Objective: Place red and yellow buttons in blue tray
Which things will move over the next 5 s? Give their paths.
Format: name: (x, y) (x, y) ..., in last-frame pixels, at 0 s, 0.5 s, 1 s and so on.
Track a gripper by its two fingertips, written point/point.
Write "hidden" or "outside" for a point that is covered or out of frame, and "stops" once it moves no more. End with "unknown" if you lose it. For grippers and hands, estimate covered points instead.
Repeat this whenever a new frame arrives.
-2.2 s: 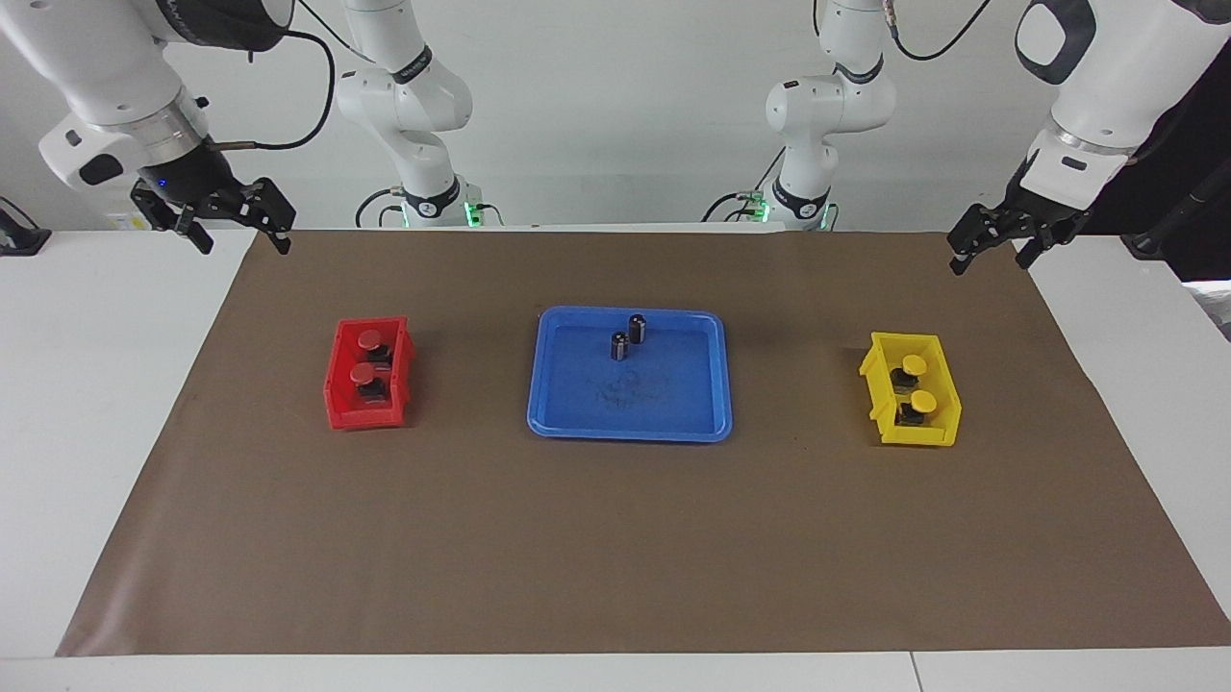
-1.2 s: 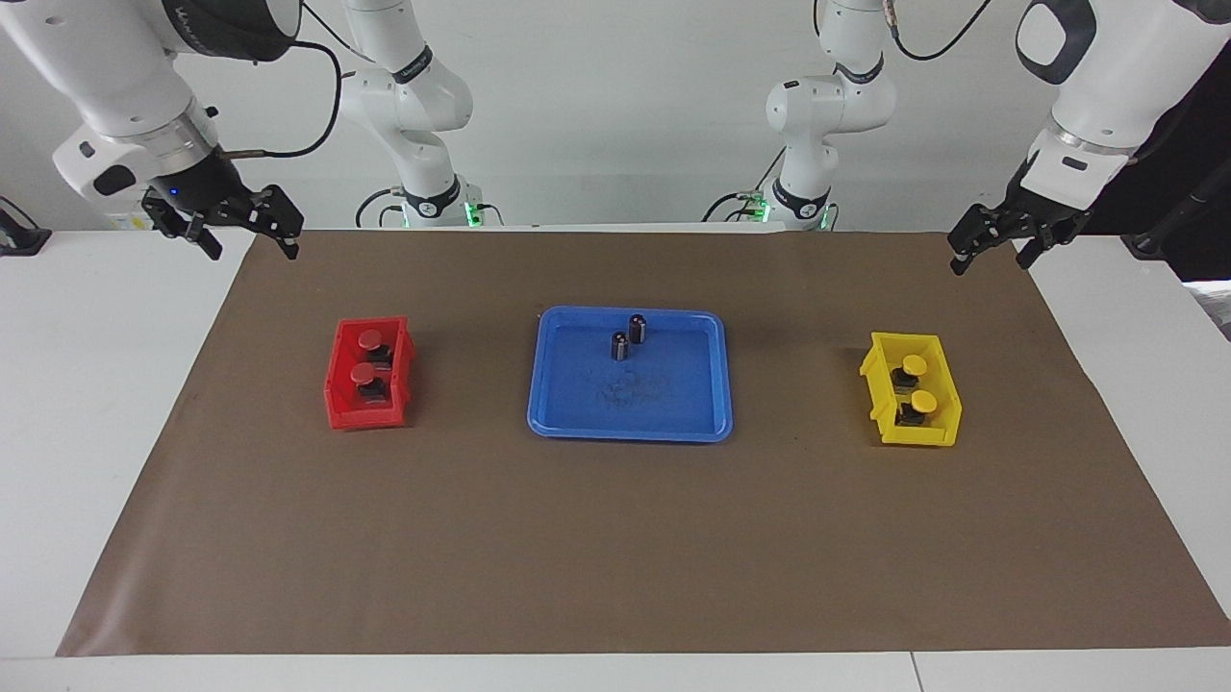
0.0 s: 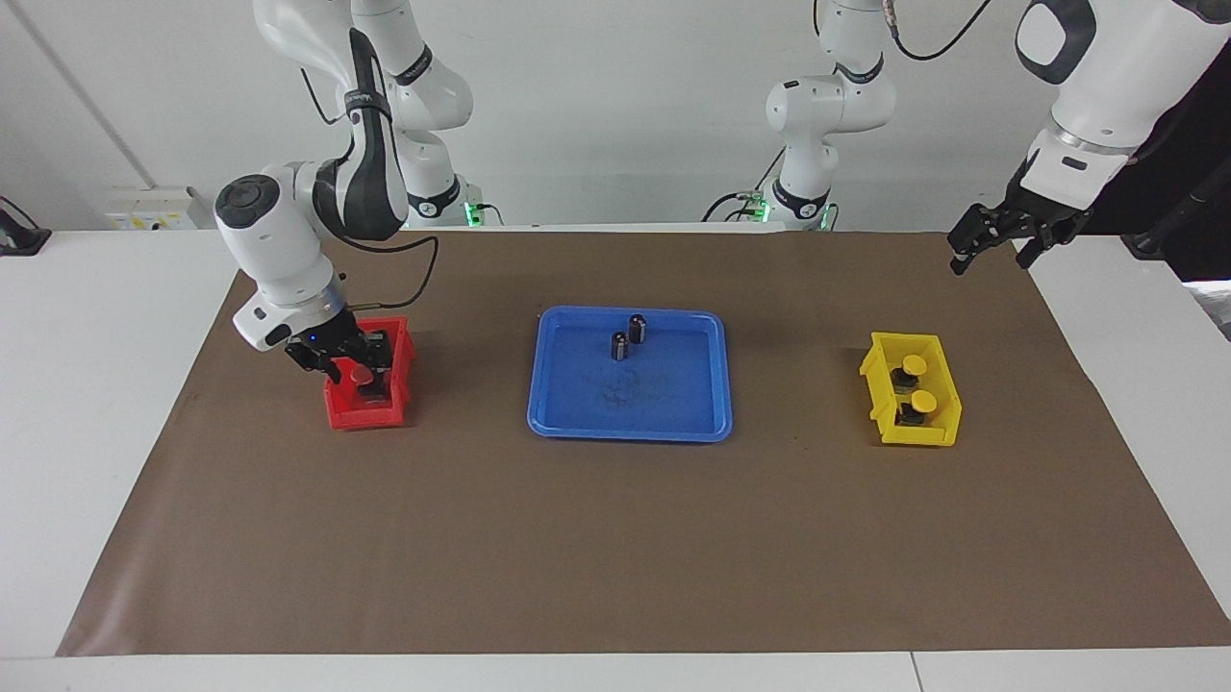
red push button: (367, 381) (367, 380) (360, 374) (354, 368) (408, 366) (530, 368) (612, 374) (630, 381) stops
robot's right gripper: (340, 381)/(379, 379) (348, 384)/(383, 382) (349, 381)/(381, 378) (348, 378)/(372, 376) (356, 354)/(385, 351) (526, 362)/(554, 363) (607, 372)/(633, 373) (615, 380)/(639, 381) (615, 382)/(638, 383) (608, 383)/(641, 385) (569, 377)/(620, 382)

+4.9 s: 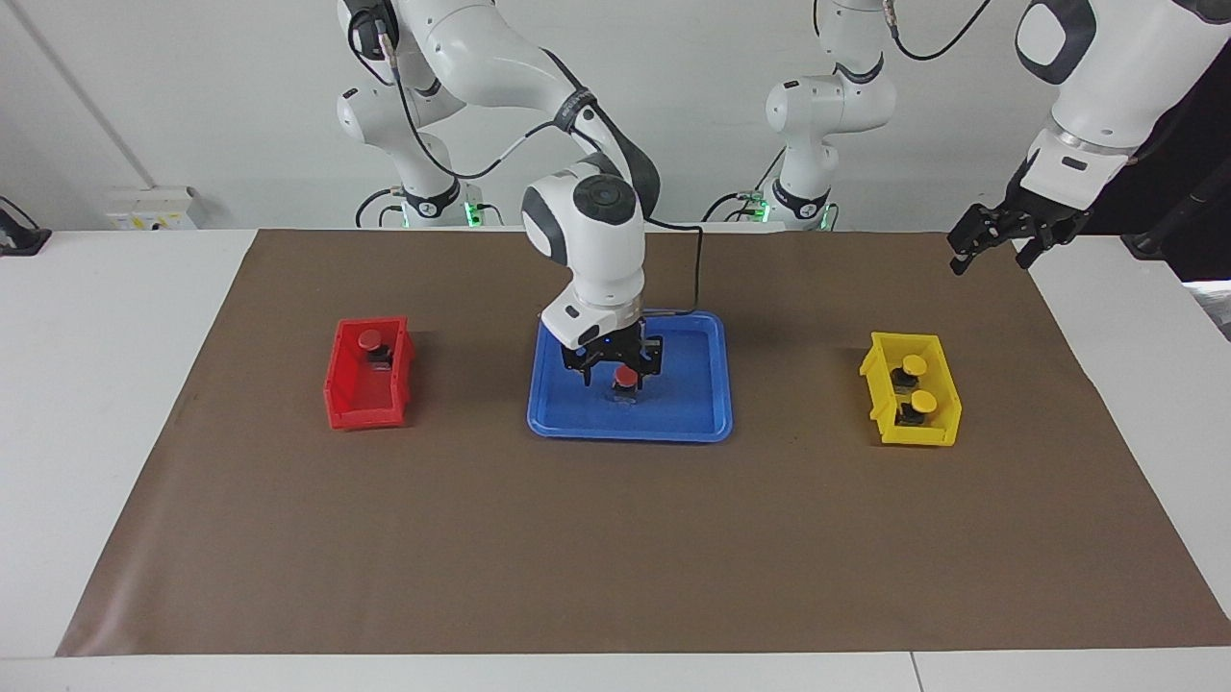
yellow push button: (916, 408) (916, 408) (916, 408) (916, 408) (916, 408) (916, 408) (916, 408) (916, 408) (901, 388) (739, 391) (681, 392)
robot's left gripper: (962, 270)/(1023, 264) (962, 270)/(1023, 264) (935, 276)/(996, 271) (891, 363)/(945, 362) (917, 414)/(965, 411) (911, 411)/(955, 409) (912, 411)/(943, 409) (913, 409)/(936, 408) (910, 377)/(935, 374) (719, 388)/(745, 388) (659, 387)/(682, 388)
robot's right gripper: (586, 382)/(634, 385) (487, 345)/(542, 348) (359, 317)/(414, 312) (338, 333)/(382, 328) (352, 346)/(387, 342) (356, 350)/(388, 346) (357, 351)/(390, 347) (350, 350)/(382, 346) (354, 347)/(385, 343) (359, 347)/(382, 343) (351, 343)/(375, 340)

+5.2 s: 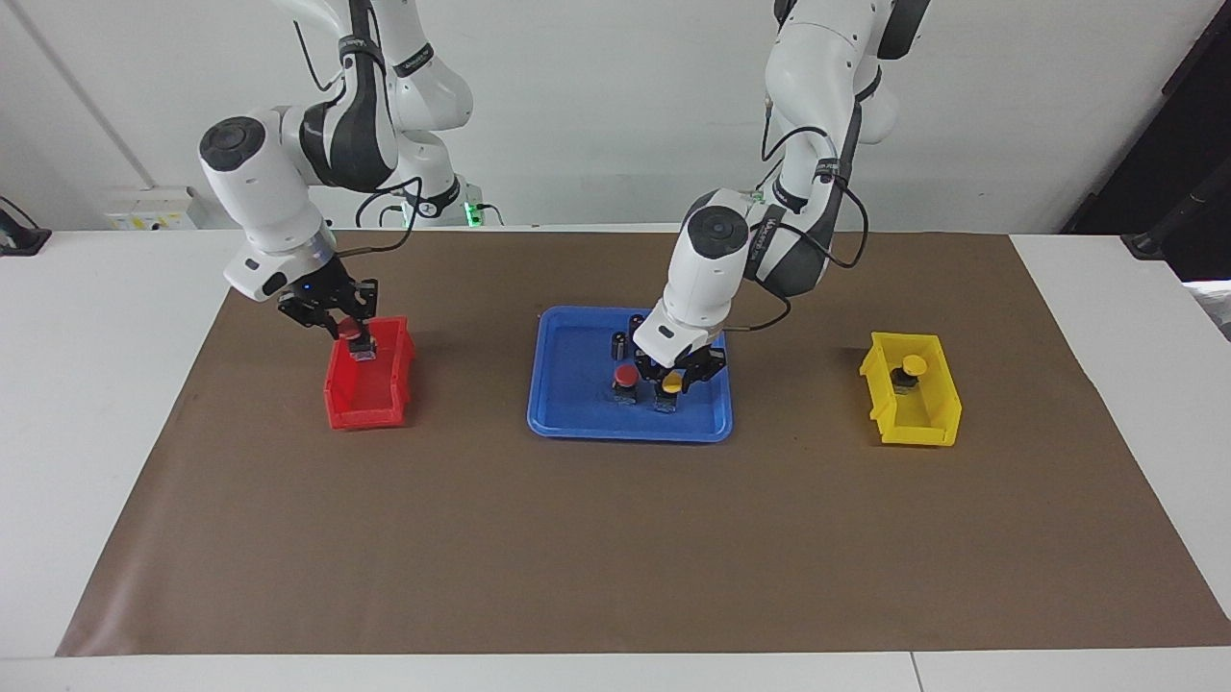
red push button: (356, 340) (353, 310) (491, 339) (580, 373) (571, 386) stops
yellow push button: (908, 373) (908, 373) (908, 373) (908, 373) (908, 373) (908, 373) (908, 373) (912, 364) (842, 364) (727, 382) (709, 388)
robot's left gripper: (657, 390)/(681, 390) (652, 386)/(698, 386) (822, 370)/(882, 368) (918, 380)/(976, 375) (916, 381)/(957, 378) (900, 368)/(938, 366) (895, 372)/(930, 370) (910, 366)/(932, 365) (829, 363)/(854, 362) (705, 378)/(728, 379) (687, 383)/(709, 384)
robot's right gripper: (340, 336)/(365, 333) (333, 305)/(361, 301) (463, 321)/(492, 319) (581, 376)/(606, 377) (558, 383)/(581, 385) (547, 380)/(583, 382) (482, 353)/(542, 363) (386, 300)/(451, 313) (257, 244)/(328, 249) (219, 237)/(290, 240) (226, 239)/(296, 242)

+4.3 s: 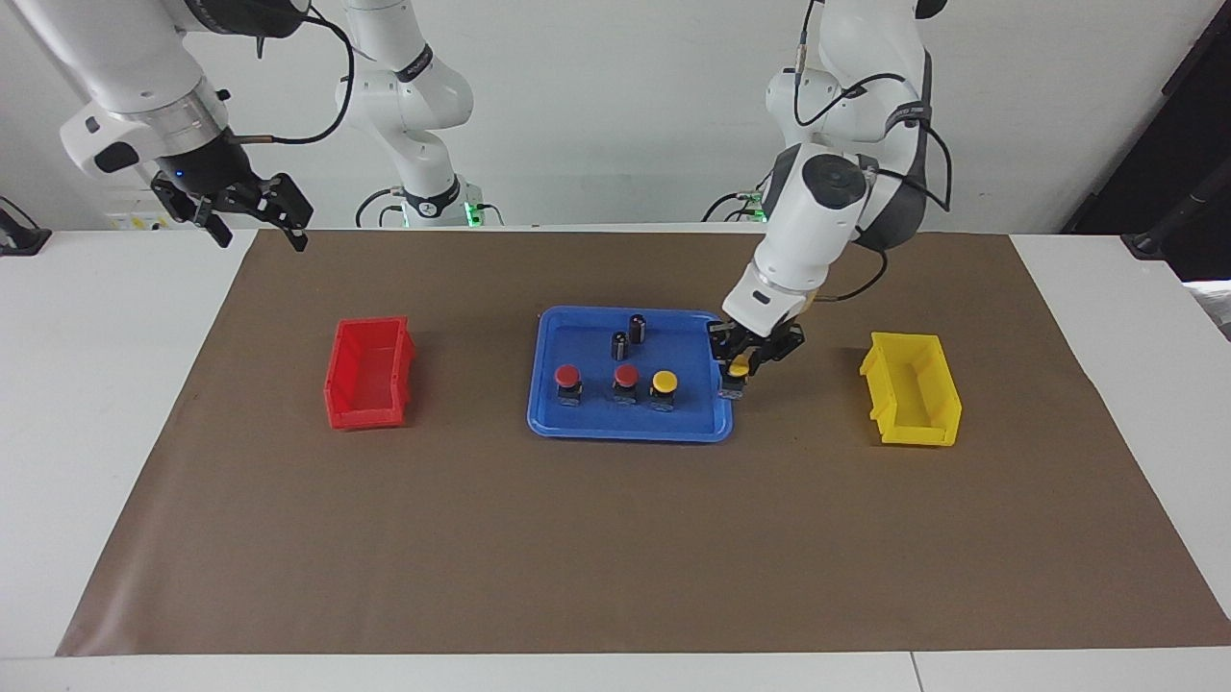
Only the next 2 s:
yellow push button: (735, 379) (717, 385) (699, 392) (710, 395) (714, 396)
robot's left gripper: (723, 372)/(746, 373) (699, 380)/(722, 380) (685, 389)/(708, 390) (686, 376)/(726, 377) (705, 360)/(761, 360)

